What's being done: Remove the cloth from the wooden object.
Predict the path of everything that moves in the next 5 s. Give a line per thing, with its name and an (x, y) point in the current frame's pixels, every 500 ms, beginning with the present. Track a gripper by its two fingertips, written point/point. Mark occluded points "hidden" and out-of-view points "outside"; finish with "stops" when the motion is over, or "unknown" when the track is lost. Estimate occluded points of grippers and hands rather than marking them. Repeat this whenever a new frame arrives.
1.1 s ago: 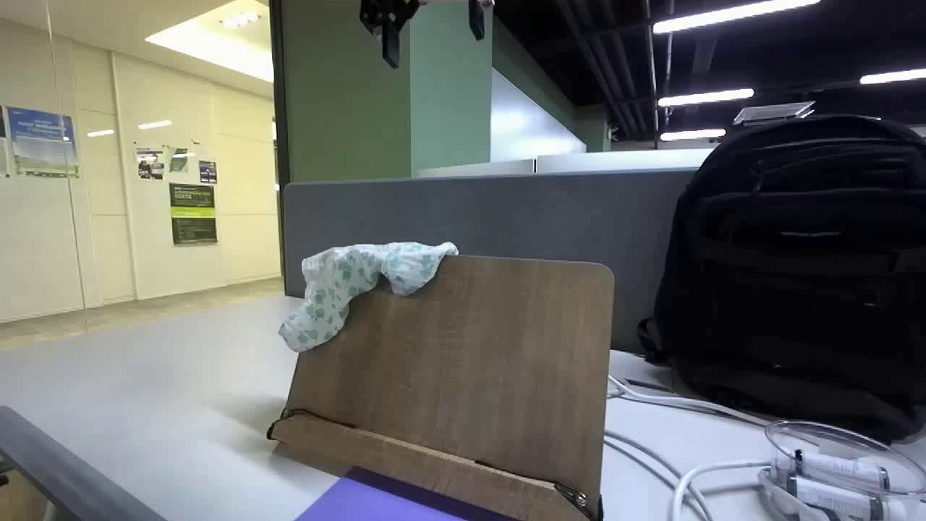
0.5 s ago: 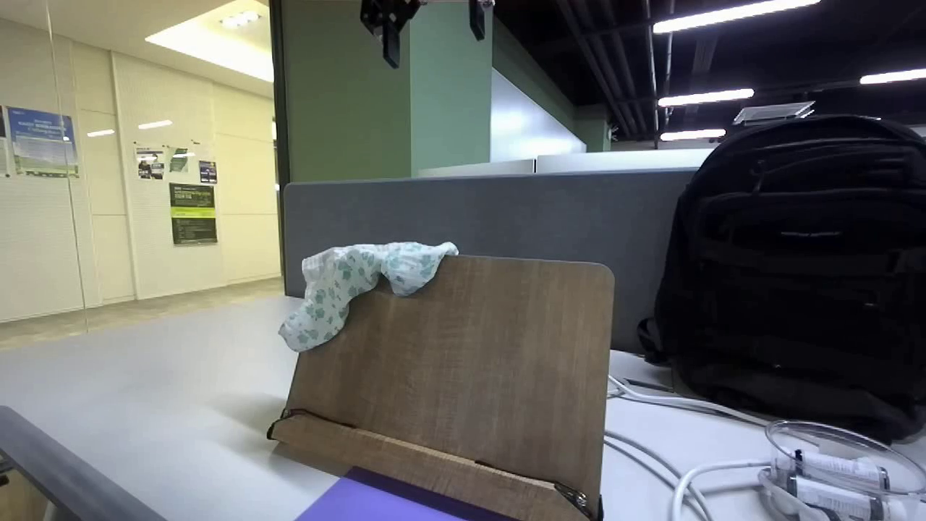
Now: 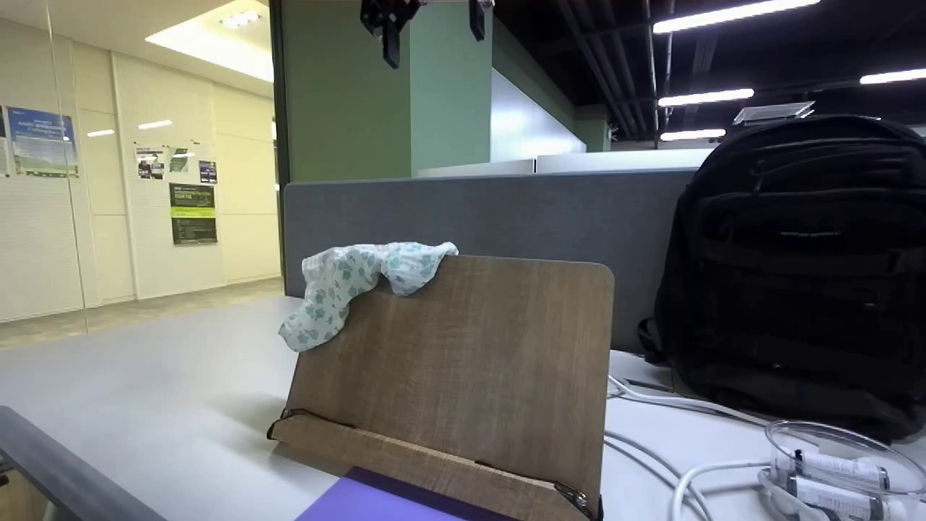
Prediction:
white cloth with green floral print: (356, 285) (356, 285) (356, 285) (356, 285) (356, 285) (356, 285) (350, 288) (316, 300) (282, 311) (256, 332) (237, 347)
black robot gripper: (392, 67)/(479, 39) (383, 133)/(460, 115) (360, 189)/(430, 182) (347, 224)/(411, 223) (344, 249)/(402, 251) (351, 258)/(399, 263) (353, 263)/(377, 273) (318, 261)/(332, 269) (283, 258)/(287, 265) (248, 274)/(249, 280) (232, 289)/(232, 296)

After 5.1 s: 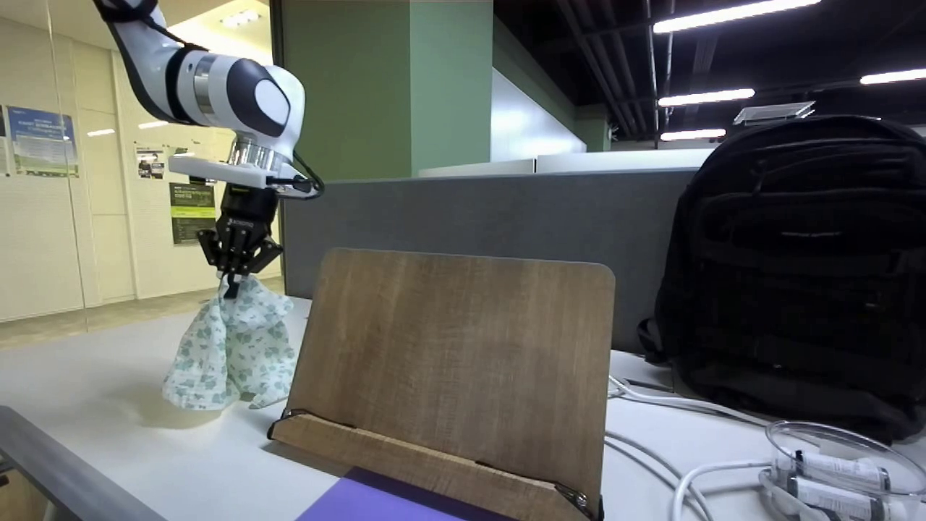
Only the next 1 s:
white cloth with green floral print: (234, 349) (229, 364) (232, 383)
black robot gripper: (230, 291)/(230, 298) (230, 313)/(231, 320) (244, 348)/(250, 355)

